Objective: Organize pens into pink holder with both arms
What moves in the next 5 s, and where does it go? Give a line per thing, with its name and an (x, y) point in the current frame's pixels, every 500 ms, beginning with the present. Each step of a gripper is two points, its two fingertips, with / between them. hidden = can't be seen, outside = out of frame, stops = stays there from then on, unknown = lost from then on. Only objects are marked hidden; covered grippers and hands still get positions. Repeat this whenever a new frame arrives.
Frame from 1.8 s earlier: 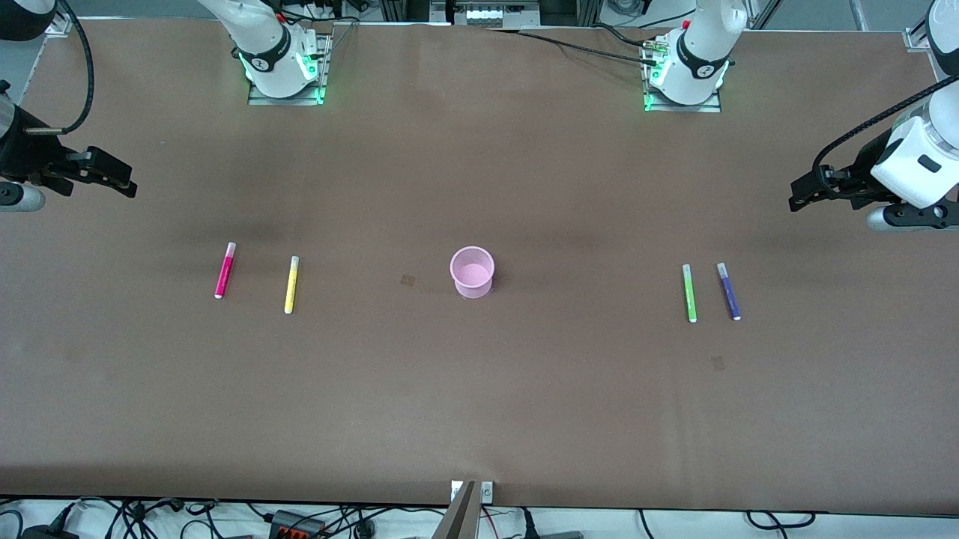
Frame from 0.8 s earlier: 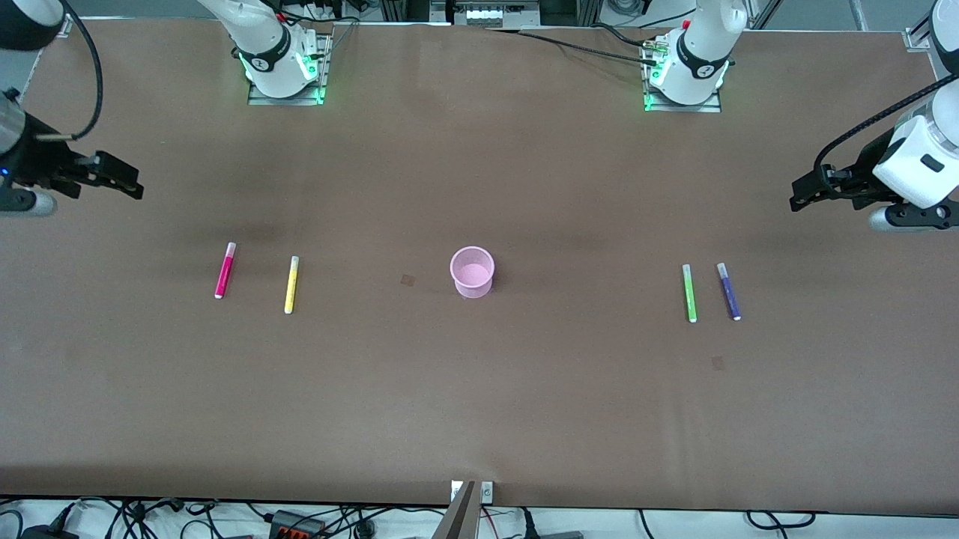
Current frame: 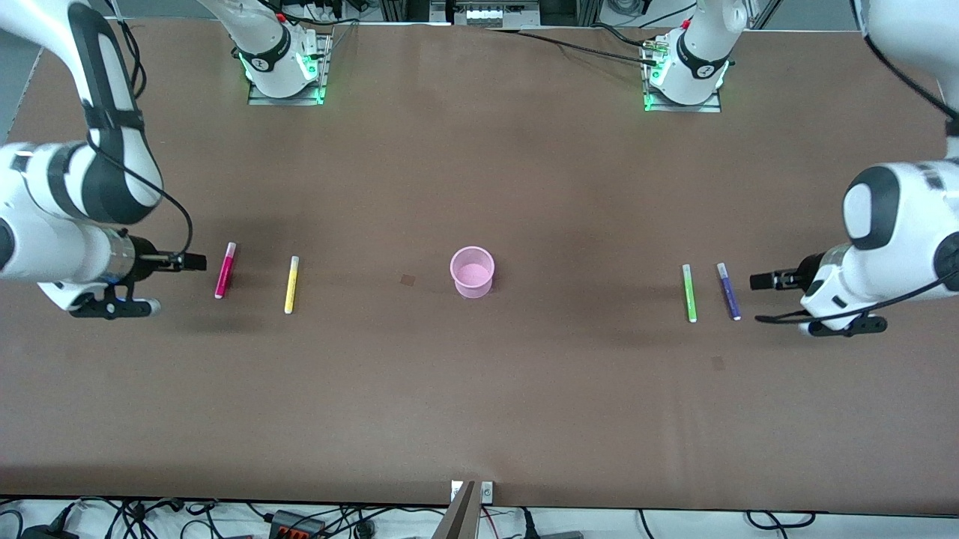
pink pen: (225, 269) (225, 269) (225, 269) (225, 269) (222, 270) (217, 272) (211, 273) (233, 274) (281, 275) (302, 282) (329, 290)
purple pen: (728, 290) (728, 290) (728, 290) (728, 290) (695, 289) (625, 285) (556, 280) (496, 271) (447, 257) (449, 258) (459, 264)
robot's left gripper: (753, 283)/(797, 279) (735, 309)/(768, 306) (727, 309)/(750, 307) (724, 313)/(743, 312) (731, 315)/(738, 314) (706, 301)/(715, 302) (573, 275)/(580, 281) (463, 280)/(467, 288) (426, 253)/(427, 261) (434, 251)/(434, 259) (445, 255)/(444, 263)
robot's right gripper: (155, 265)/(201, 265) (173, 284)/(214, 283) (195, 286)/(230, 284) (205, 285)/(224, 284) (207, 285)/(224, 284) (210, 285)/(223, 284) (213, 288)/(220, 287) (224, 292)/(231, 288) (282, 294)/(288, 289) (311, 301)/(318, 295) (335, 307)/(340, 300)

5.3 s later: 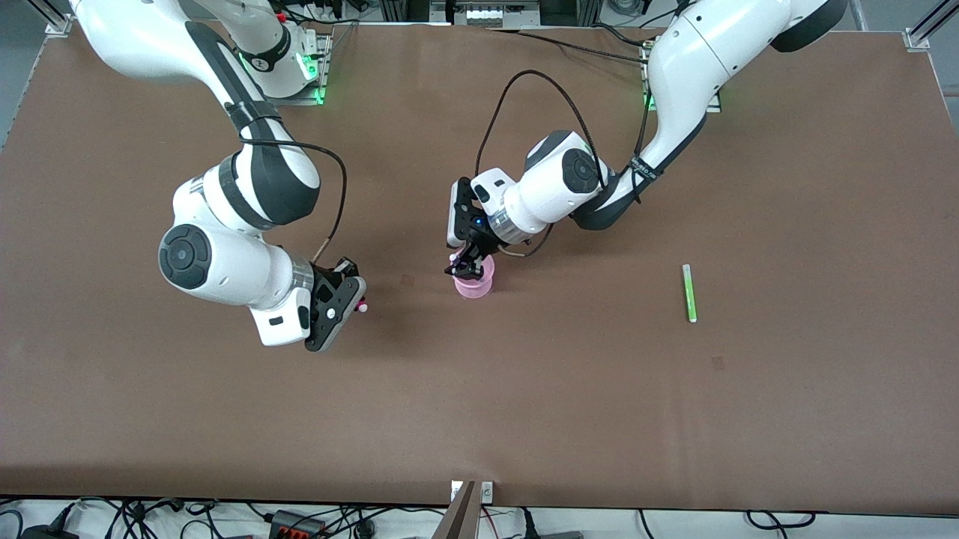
pink pen: (352, 290) (373, 294) (448, 279) (491, 261) (494, 257) (492, 257) (491, 258) hidden hidden hidden hidden
robot's left gripper: (448, 248)/(447, 271) (483, 225)/(490, 269) (585, 245)/(604, 283) (680, 253)/(720, 280) (782, 234)/(843, 253) (806, 225)/(870, 228) (821, 210)/(880, 211) (807, 204)/(866, 206) (804, 203)/(863, 206) (810, 201)/(869, 203) (811, 201)/(870, 203)
robot's right gripper: (354, 307)/(358, 299) (374, 307)/(378, 299) (450, 292)/(453, 283) (499, 269)/(502, 261) (503, 263)/(505, 255) (507, 260)/(509, 253) (507, 257)/(509, 249) (500, 263)/(502, 255) (498, 265)/(499, 257) (497, 265)/(499, 257) (492, 270)/(494, 263)

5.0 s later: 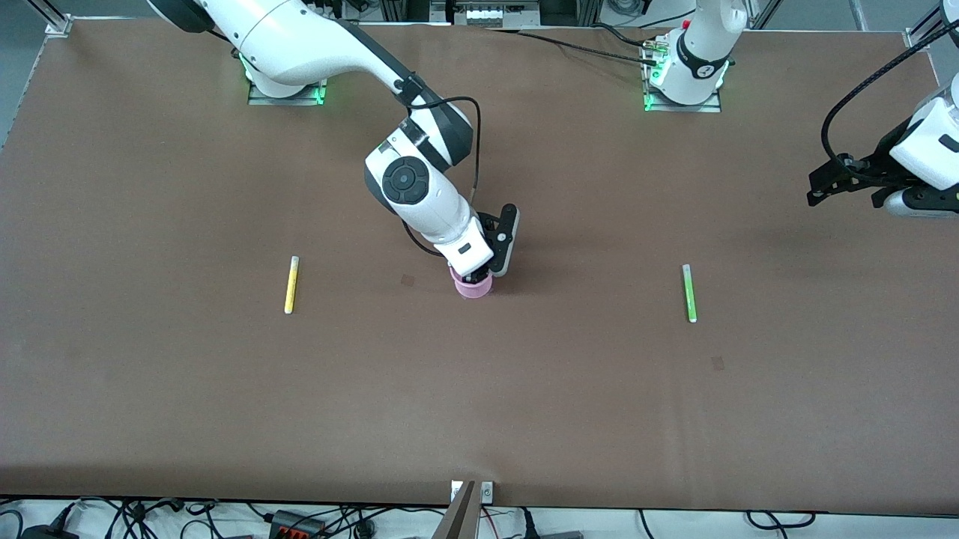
robot's left gripper: (811, 201)/(870, 203) (816, 201)/(876, 202) (825, 205)/(883, 205) (833, 206)/(891, 205) (824, 203)/(882, 203) stops
robot's right gripper: (492, 270)/(494, 263) (491, 271)/(493, 264) (487, 281)/(497, 250) (460, 265)/(486, 225) (342, 255)/(387, 232) (246, 248)/(297, 240) (142, 242)/(198, 246) (68, 225)/(127, 230) (61, 203)/(122, 205) (75, 177)/(133, 178) (82, 190)/(140, 191)

